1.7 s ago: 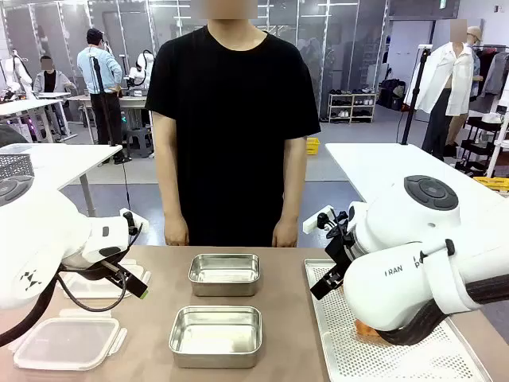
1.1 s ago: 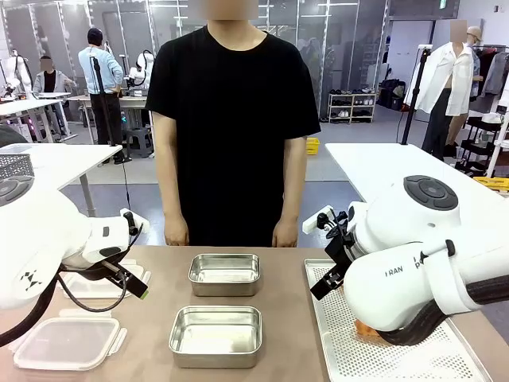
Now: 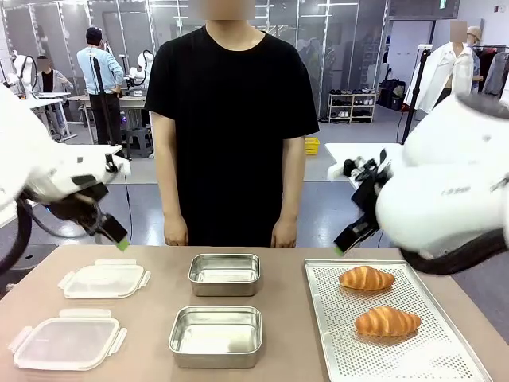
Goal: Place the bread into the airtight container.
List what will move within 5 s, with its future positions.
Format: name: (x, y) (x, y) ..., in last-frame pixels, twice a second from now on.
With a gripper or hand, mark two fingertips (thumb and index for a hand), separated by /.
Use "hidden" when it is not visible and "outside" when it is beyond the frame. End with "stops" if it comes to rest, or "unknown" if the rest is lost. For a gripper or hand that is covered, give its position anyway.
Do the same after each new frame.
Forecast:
robot's left gripper: (130, 253)/(103, 238) (59, 153)/(29, 141) outside outside stops
robot's right gripper: (366, 236)/(337, 253) (454, 157)/(425, 174) outside outside outside outside (430, 217)/(454, 249) (402, 253)/(418, 285) (391, 286)/(403, 320) stops

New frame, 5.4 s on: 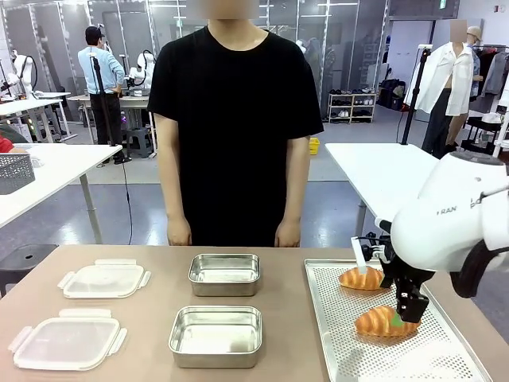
large croissant: (387, 322) (387, 322) (387, 322) (387, 321) (387, 319) (389, 310) (374, 293) (305, 300) (249, 308) (228, 316) (222, 327)
robot's right gripper: (385, 289)/(395, 323) (387, 298)/(395, 330) (383, 302)/(391, 333) (381, 310)/(389, 340) (380, 315)/(386, 336) (384, 308)/(390, 327) (367, 289)/(372, 308) (295, 299)/(296, 321) (243, 305)/(239, 326) (220, 309)/(213, 329) (220, 319)/(212, 341)

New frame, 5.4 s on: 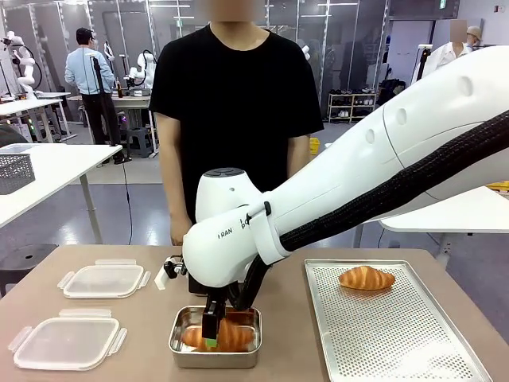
large clear plastic lid: (68, 342) (68, 342) (68, 342) (68, 342) (68, 342) (68, 342) (68, 342) (69, 340) (96, 316) (195, 269) (217, 327)
hand on the left: (192, 243)/(188, 249) (192, 243)/(188, 249) (192, 243)/(188, 249) (193, 243)/(188, 249) (193, 243)/(188, 249) (185, 240)/(179, 247) (144, 243)/(136, 250) (94, 292)/(83, 303) (108, 279)/(98, 290) (171, 261)/(161, 277) (182, 321)/(163, 341)
hand on the right: outside outside outside outside outside (282, 244)/(286, 250) (290, 244)/(295, 250) (276, 240)/(280, 246) (247, 232)/(249, 243) (231, 266)/(241, 278) (257, 329)/(276, 334)
robot's right gripper: (220, 315)/(211, 345) (220, 311)/(210, 342) (220, 312)/(210, 342) (220, 312)/(210, 342) (220, 306)/(210, 336) (270, 243)/(253, 267) (374, 210)/(349, 224) (407, 230)/(377, 238) (387, 231)/(365, 243) (355, 228)/(345, 246) (386, 205)/(380, 219)

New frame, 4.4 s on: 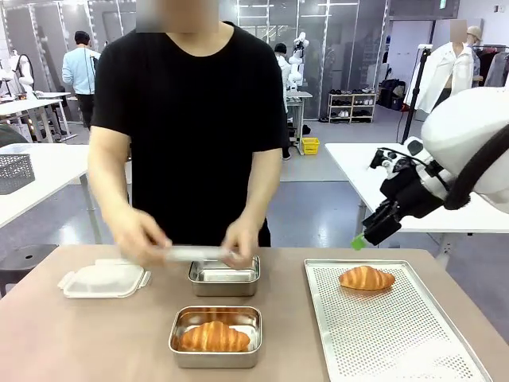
large clear plastic lid: (189, 254) (217, 327) stops
hand on the left: (169, 245)/(161, 261) (180, 322)/(161, 341) (191, 317)/(175, 345) (206, 303)/(190, 343) (212, 301)/(204, 356) (210, 316)/(196, 362) (194, 341)/(184, 373) (185, 327)/(178, 350) (183, 287)/(176, 301) (181, 246)/(174, 253) (183, 243)/(177, 247)
hand on the right: (224, 250)/(231, 264) (257, 329)/(278, 333) (257, 329)/(270, 342) (257, 330)/(262, 351) (236, 307)/(216, 340) (232, 329)/(234, 360) (236, 341)/(242, 368) (249, 318)/(253, 340) (268, 276)/(271, 291) (286, 234)/(289, 241) (266, 243)/(270, 247)
robot's right gripper: (364, 227)/(353, 246) (362, 213)/(354, 228) outside outside outside stops

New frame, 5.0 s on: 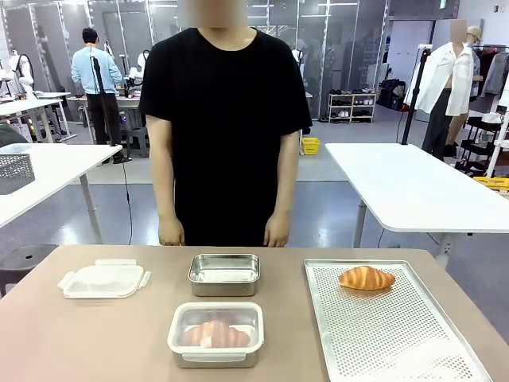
small croissant: (367, 279) (367, 279) (367, 279) (367, 279) (367, 279) (367, 279) (367, 279) (367, 279) (367, 279) (367, 277) (373, 261)
hand on the left: (183, 243)/(177, 247) (188, 241)/(183, 246) (192, 240)/(188, 245) (197, 239)/(194, 244) (188, 239)/(184, 244) (185, 239)/(181, 245) (187, 239)/(183, 245) (187, 239)/(183, 245) (185, 239)/(181, 245) (183, 239)/(179, 245) (181, 239)/(177, 246)
hand on the right: (266, 243)/(270, 247) (270, 243)/(274, 248) (274, 243)/(278, 248) (278, 243)/(282, 248) (270, 242)/(274, 248) (267, 241)/(270, 247) (267, 241)/(270, 247) (266, 240)/(269, 247) (264, 240)/(268, 247) stops
robot's right gripper: outside outside (482, 230)/(490, 257) (430, 231)/(446, 262) (390, 243)/(402, 269) (371, 253)/(377, 277) (367, 259)/(373, 283) (365, 265)/(370, 288) (365, 272)/(370, 290) (365, 276)/(368, 287) (372, 262)/(374, 272)

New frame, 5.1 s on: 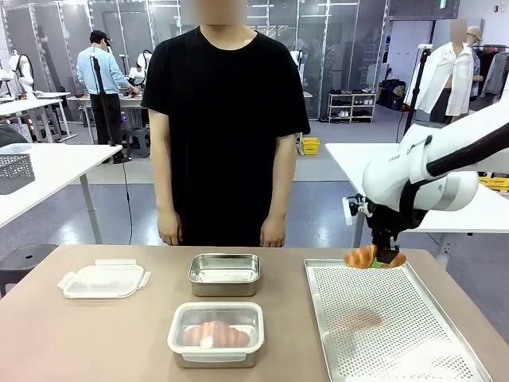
small croissant: (375, 257) (352, 247) (295, 257) (256, 257) (233, 256) (229, 257) (226, 258) (225, 259) (221, 267) (228, 276) (228, 276)
robot's right gripper: (373, 257)/(375, 267) (349, 247)/(350, 259) (296, 260)/(296, 273) (252, 250)/(252, 262) (230, 257)/(229, 267) (229, 261)/(227, 271) (226, 255)/(224, 269) (228, 252)/(226, 270) (227, 248)/(224, 270) stops

